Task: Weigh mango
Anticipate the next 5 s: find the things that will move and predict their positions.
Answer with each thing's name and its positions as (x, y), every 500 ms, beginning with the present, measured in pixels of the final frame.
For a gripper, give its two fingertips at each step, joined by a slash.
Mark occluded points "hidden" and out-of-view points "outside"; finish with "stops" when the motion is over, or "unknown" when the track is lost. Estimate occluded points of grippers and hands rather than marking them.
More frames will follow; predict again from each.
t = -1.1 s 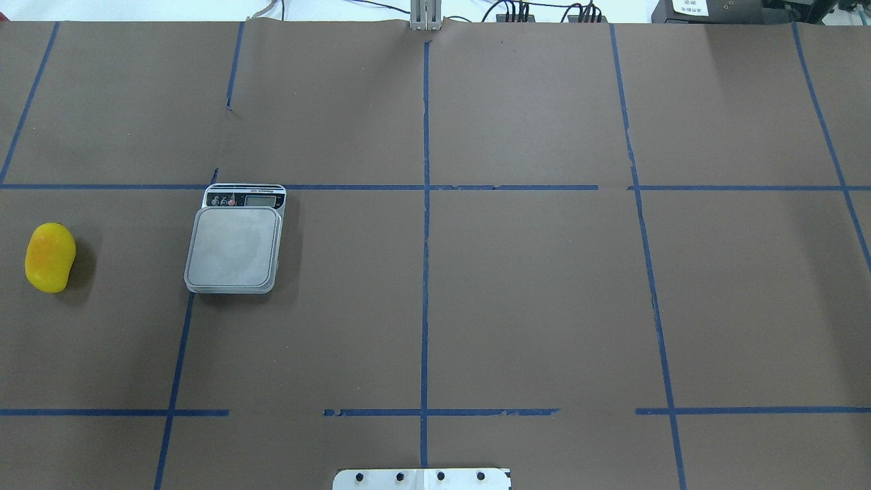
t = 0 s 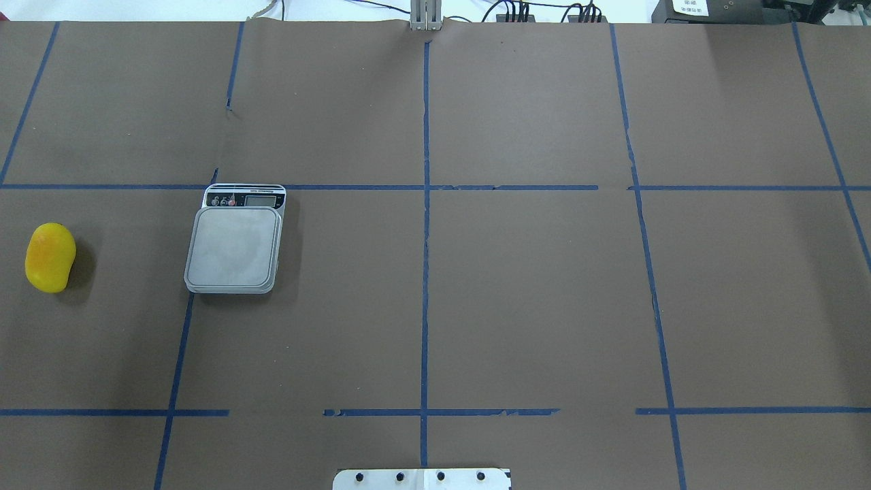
yellow mango: (50, 257) (50, 257) (50, 257) (50, 257) (55, 254) (90, 238) (181, 229) (233, 245) (223, 245) stops
robot's left gripper: outside outside outside/(22, 232) (13, 253)/(63, 253) (38, 259)/(79, 260) (69, 239)/(104, 235) (194, 238)/(228, 229) (220, 250)/(254, 241) (211, 251)/(244, 243) (194, 233)/(244, 222) (64, 170)/(118, 172)

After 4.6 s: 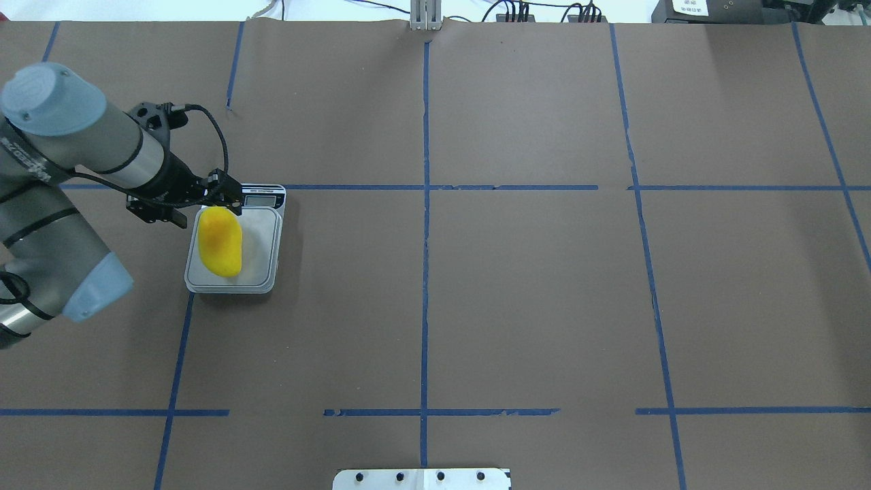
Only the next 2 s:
robot's left gripper: (186, 223)/(236, 213) (29, 161)/(84, 166) outside outside outside

